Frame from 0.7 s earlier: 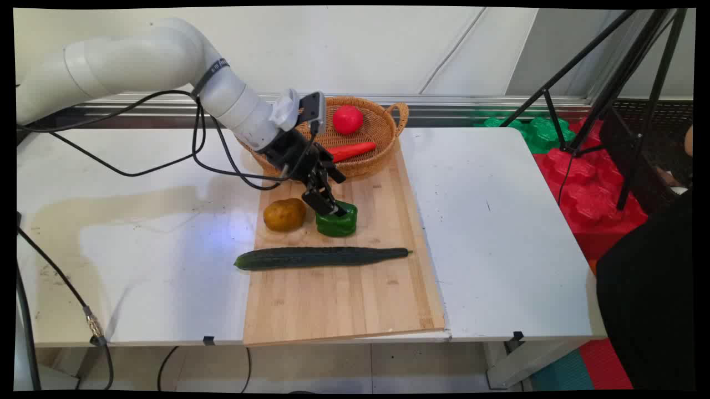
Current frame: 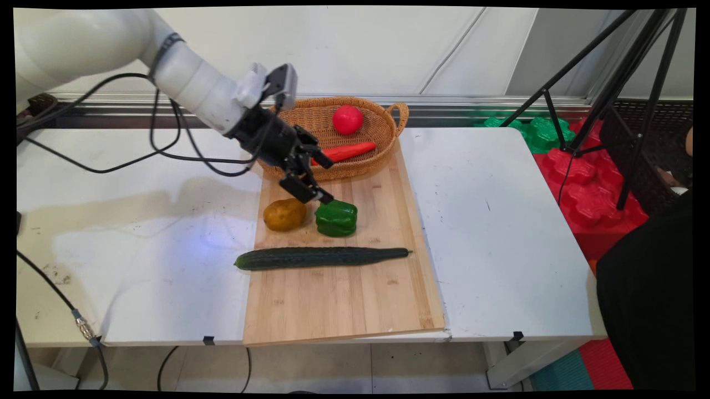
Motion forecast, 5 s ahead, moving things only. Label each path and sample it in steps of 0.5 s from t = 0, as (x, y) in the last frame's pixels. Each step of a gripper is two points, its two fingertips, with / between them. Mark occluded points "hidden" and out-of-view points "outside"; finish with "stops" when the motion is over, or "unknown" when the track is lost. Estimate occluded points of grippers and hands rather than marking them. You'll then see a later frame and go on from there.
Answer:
long dark green cucumber: (319, 257) (319, 257) (319, 257) (319, 257) (319, 257) (319, 258) (319, 259) (320, 253) (321, 242) (308, 202) (293, 147)
black two-finger gripper: (330, 199)/(330, 165) (301, 222)/(305, 185) (284, 243)/(290, 204) (285, 262)/(291, 222) (286, 282)/(292, 241) (290, 277)/(294, 242) (292, 271)/(295, 248) (291, 264)/(293, 242) (287, 254)/(288, 232) (274, 220)/(274, 197) (261, 168)/(259, 148)

